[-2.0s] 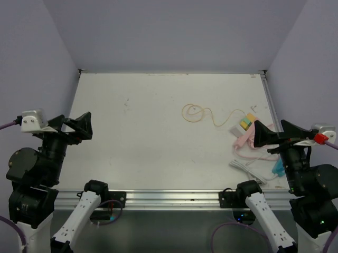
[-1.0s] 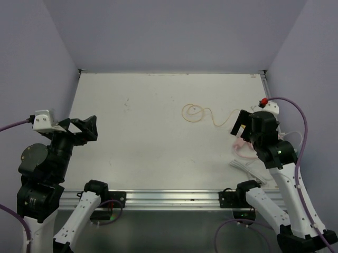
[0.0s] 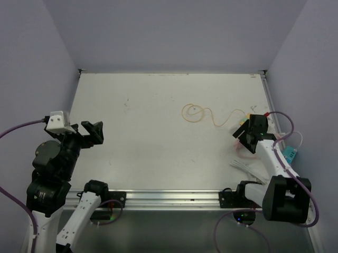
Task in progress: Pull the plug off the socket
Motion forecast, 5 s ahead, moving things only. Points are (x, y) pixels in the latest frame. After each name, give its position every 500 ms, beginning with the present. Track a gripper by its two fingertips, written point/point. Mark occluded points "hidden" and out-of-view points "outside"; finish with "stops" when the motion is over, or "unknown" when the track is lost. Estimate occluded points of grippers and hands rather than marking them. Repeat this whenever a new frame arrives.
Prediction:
pink power strip: (247, 134) (245, 133) (226, 131) (189, 134) (182, 132) (182, 133) (185, 134) stops
white charger plug: (238, 131) (235, 130) (216, 131) (181, 140) (174, 137) (174, 138) (177, 139) stops
yellow plug: (244, 125) (241, 124) (221, 124) (182, 132) (174, 129) (175, 129) (179, 130) stops
green plug: (247, 122) (243, 121) (222, 119) (181, 126) (173, 124) (174, 125) (178, 126) stops
orange plug with cable: (251, 118) hidden (224, 115) (180, 121) (172, 119) (173, 120) (177, 120) stops
robot's left gripper: (78, 123)/(101, 121) (86, 124)/(108, 122) (92, 123)/(112, 122) (109, 130)/(126, 129) (118, 138)/(133, 135) (135, 135)/(147, 129) (157, 140)/(172, 135) (164, 137)/(179, 132) (165, 136)/(179, 133) stops
robot's right gripper: (236, 136)/(248, 146) (235, 138)/(242, 144) (219, 139)/(224, 141) (186, 147)/(191, 147) (181, 143)/(186, 143) (181, 145)/(186, 145) (183, 147)/(187, 147) stops

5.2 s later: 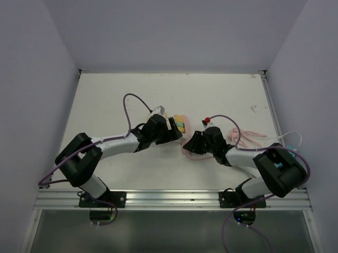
pink power strip: (186, 134) (185, 134) (185, 134) (184, 134) (180, 134) (179, 135) (184, 131) stops
white charger plug: (177, 139) (177, 138) (176, 137) (175, 137) (171, 139) (169, 140) (171, 134) (143, 118) hidden hidden hidden
yellow plug: (181, 130) (179, 129) (179, 128) (178, 128) (174, 130) (173, 130) (179, 126) stops
green plug: (180, 125) (179, 123) (178, 123) (177, 124) (173, 125) (172, 126) (179, 121) stops
orange plug with cable: (178, 119) (178, 118) (177, 118) (176, 118) (172, 119) (171, 120) (179, 115) (183, 113) (182, 113) (181, 113) (180, 114)
robot's left gripper: (168, 138)/(181, 135) (170, 138)/(182, 134) (171, 138)/(182, 135) (172, 138)/(181, 134) (169, 139)/(177, 135) (166, 141)/(174, 136) (165, 134)/(171, 129) (149, 123)/(157, 119) (112, 121)/(121, 115) (105, 109)/(114, 103) (107, 117)/(117, 109)

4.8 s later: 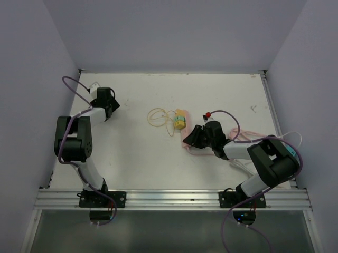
pink power strip: (186, 129) (186, 131) (186, 132) (185, 132) (183, 132) (183, 132) (182, 132) (182, 133) (182, 134) stops
yellow plug: (180, 125) (180, 127) (180, 129) (179, 130) (177, 130) (177, 130) (176, 130) (176, 130) (175, 132) (174, 134) (173, 135)
green plug: (180, 119) (180, 122) (180, 124) (179, 124) (177, 124) (177, 124) (177, 124) (177, 125) (176, 126) (175, 128) (173, 129)
orange plug with cable: (180, 113) (180, 116) (179, 118) (178, 118) (177, 117) (176, 117) (175, 117) (175, 117) (174, 119) (173, 120) (171, 122)
robot's left gripper: (106, 111)/(114, 105) (108, 122)/(121, 112) (140, 130)/(153, 124) (164, 127)/(176, 123) (170, 131)/(183, 127) (168, 130)/(178, 126) (173, 129)/(180, 126) (173, 130)/(179, 127) (172, 132)/(178, 129) (172, 133)/(178, 131) (171, 134)/(176, 131)

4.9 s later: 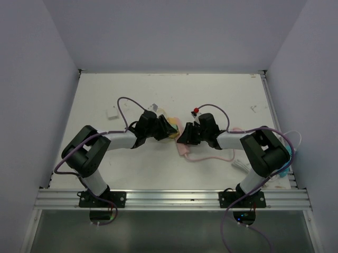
pink power strip: (181, 136) (179, 137) (183, 133) (187, 131) (188, 131) (188, 131) (189, 131) stops
yellow plug: (173, 134) (172, 135) (170, 130) (165, 126) hidden hidden hidden hidden hidden (131, 114) (131, 114)
green plug: (174, 129) (172, 130) (176, 124) (180, 123) (181, 122) (182, 122) stops
orange plug with cable: (172, 121) (170, 123) (175, 118) (180, 115) (182, 115) (182, 115) (182, 115) (183, 116) (183, 116) (183, 116) hidden
robot's left gripper: (171, 134)/(176, 131) (169, 135)/(174, 132) (167, 131)/(172, 127) (165, 130)/(170, 127) (126, 114)/(133, 111) (124, 113)/(131, 111) (125, 113)/(132, 110) (123, 122)/(138, 115) (141, 119)/(156, 113) (169, 126)/(183, 122) (176, 126)/(189, 122)
robot's right gripper: (178, 141)/(182, 142) (178, 142)/(182, 143) (182, 138)/(185, 139) (185, 136)/(189, 137) (186, 136)/(190, 137) (186, 136)/(190, 137) (187, 136)/(190, 137) (187, 137)/(191, 138) stops

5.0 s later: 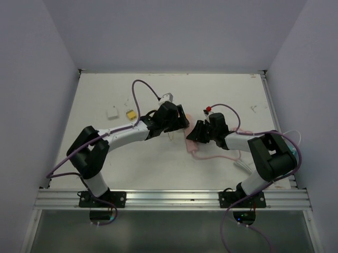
green plug: (183, 124) (183, 125) (183, 126) (182, 126) (181, 126) (178, 127) (175, 127) (170, 121) (166, 124) hidden hidden
orange plug with cable: hidden (183, 118) (183, 118) (182, 118) (181, 118) (178, 119) (176, 119) (179, 117) stops
robot's left gripper: (175, 126)/(188, 122) (172, 125)/(184, 121) (176, 127)/(186, 123) (177, 125)/(186, 122) (179, 126)/(186, 123) (175, 127)/(180, 124) (172, 128)/(177, 124) (167, 123)/(173, 119) (163, 125)/(169, 123) (121, 124)/(128, 120) (114, 127)/(121, 123)

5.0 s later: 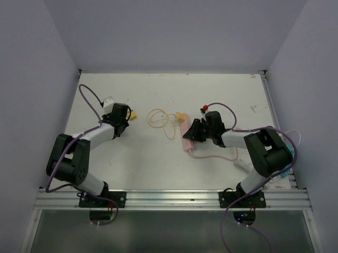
orange plug with cable: (180, 116) (180, 116) (180, 116) (181, 116) (181, 117) (180, 117) (179, 118) (178, 118) (175, 119) (170, 119) (167, 113)
robot's left gripper: (114, 126)/(121, 123) (116, 125)/(123, 121) (114, 130)/(129, 123) (126, 125)/(141, 118) (151, 118)/(164, 114) (165, 111)/(176, 108) (173, 117)/(181, 114) (176, 118)/(180, 116) (172, 118)/(176, 116) (167, 122)/(170, 119) (164, 112)/(167, 110)
robot's right gripper: (185, 138)/(189, 139) (185, 138)/(189, 139) (186, 138)/(189, 139) (186, 139)/(189, 140) (185, 139)/(189, 140) (184, 139)/(188, 140) (183, 139)/(186, 140) stops

